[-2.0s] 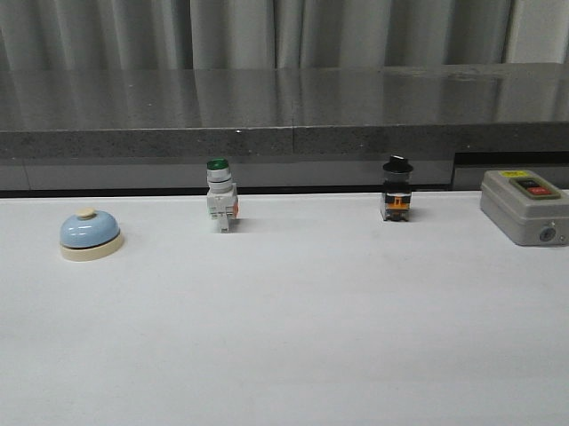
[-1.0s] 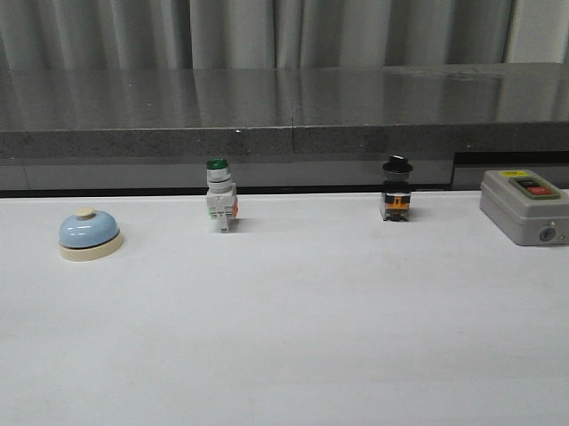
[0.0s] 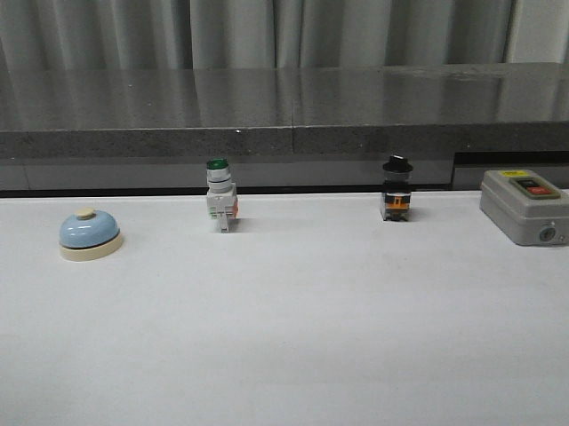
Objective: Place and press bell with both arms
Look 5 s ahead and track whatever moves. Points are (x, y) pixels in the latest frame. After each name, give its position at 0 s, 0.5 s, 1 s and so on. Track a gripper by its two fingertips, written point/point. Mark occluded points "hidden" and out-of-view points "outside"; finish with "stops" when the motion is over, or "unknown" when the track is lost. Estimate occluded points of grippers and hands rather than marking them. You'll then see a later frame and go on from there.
blue bell with cream base: (91, 235) (91, 235) (91, 235) (91, 235) (94, 235) (97, 207) (174, 162) (248, 177) (318, 282) (320, 287) (320, 287)
robot's left gripper: outside outside (44, 173)/(98, 168) (73, 222)/(123, 219) (77, 234)/(117, 232) (80, 201)/(117, 199) (118, 114)/(154, 114) (262, 181)/(301, 191) (307, 270)/(347, 291) (317, 238)/(364, 259) (273, 76)/(273, 76)

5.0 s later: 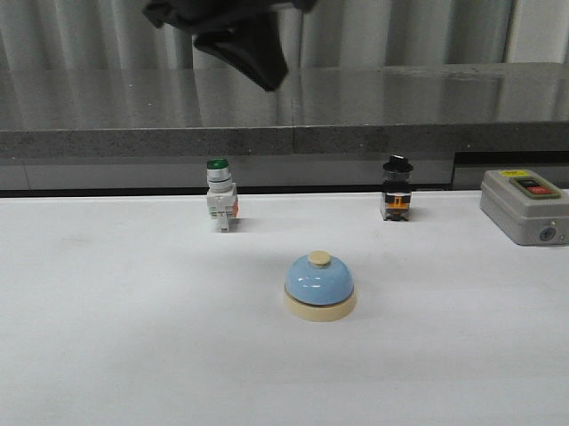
robot's left gripper: (273, 76)/(273, 76) (68, 25)/(68, 25) outside outside outside outside outside stops

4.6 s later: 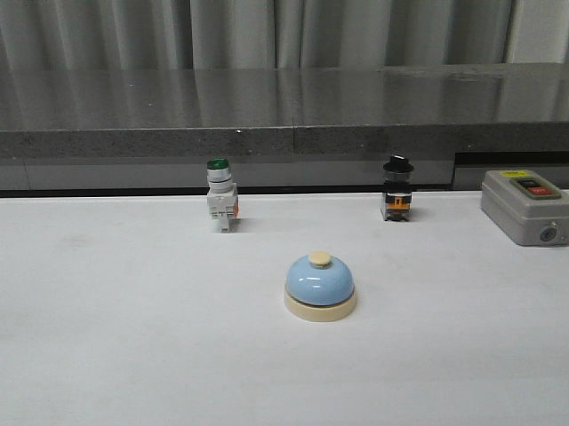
robot's right gripper: outside outside (386, 109)/(386, 109) (313, 210)/(313, 210) (311, 258)/(311, 258) (318, 163)/(318, 163) (493, 137)/(493, 137) outside outside outside outside

